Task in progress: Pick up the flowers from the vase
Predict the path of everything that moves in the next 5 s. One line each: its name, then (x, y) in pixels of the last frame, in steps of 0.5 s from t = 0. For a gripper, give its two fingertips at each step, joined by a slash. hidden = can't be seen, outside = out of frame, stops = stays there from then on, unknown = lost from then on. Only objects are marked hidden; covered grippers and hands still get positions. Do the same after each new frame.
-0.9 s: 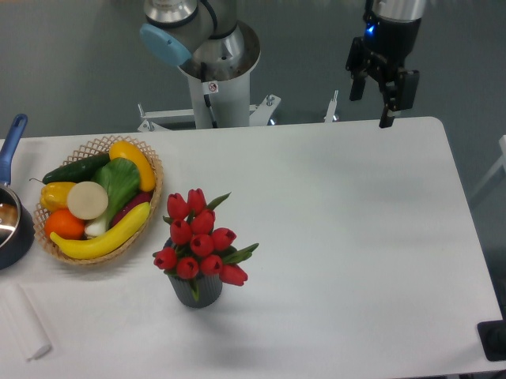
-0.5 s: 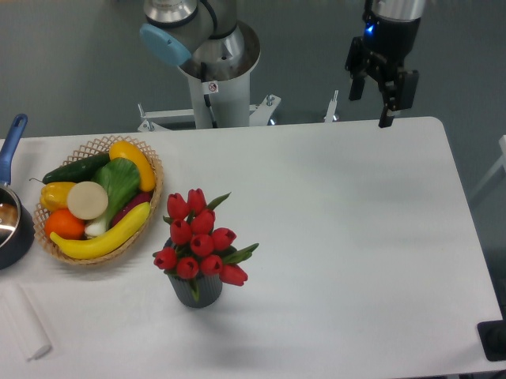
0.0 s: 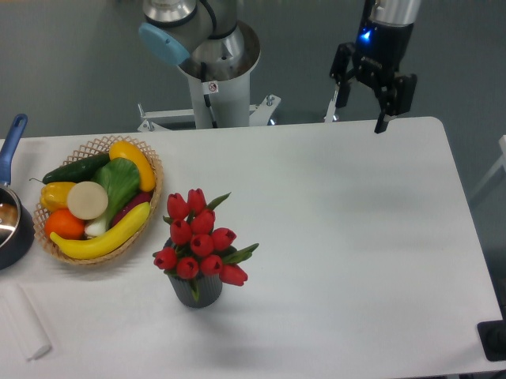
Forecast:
gripper: (380, 129)/(345, 106) (346, 158)/(303, 136) (299, 197)/(257, 174) (270, 219)/(230, 190) (249, 235)/(211, 202) (238, 250)/(202, 216) (223, 260)/(190, 224) (214, 266)/(182, 230) (205, 269)/(179, 238) (196, 263)/(183, 248) (196, 260)/(185, 248)

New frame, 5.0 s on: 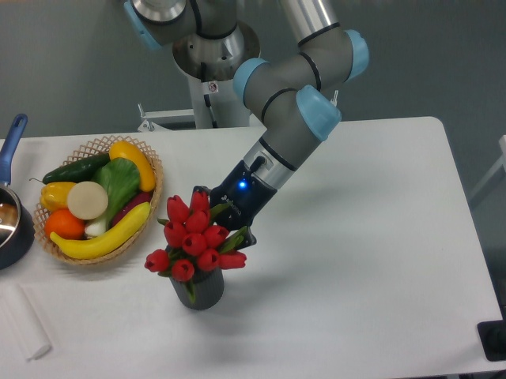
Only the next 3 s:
red tulip bouquet: (196, 241) (208, 222) (236, 205) (259, 186) (273, 183) (288, 180) (320, 186)
gripper: (196, 260)/(185, 248) (202, 248)/(190, 235) (227, 239)/(211, 227) (245, 220)/(228, 208) (235, 220)/(218, 209) (248, 214)/(231, 203) (293, 225)/(274, 214)

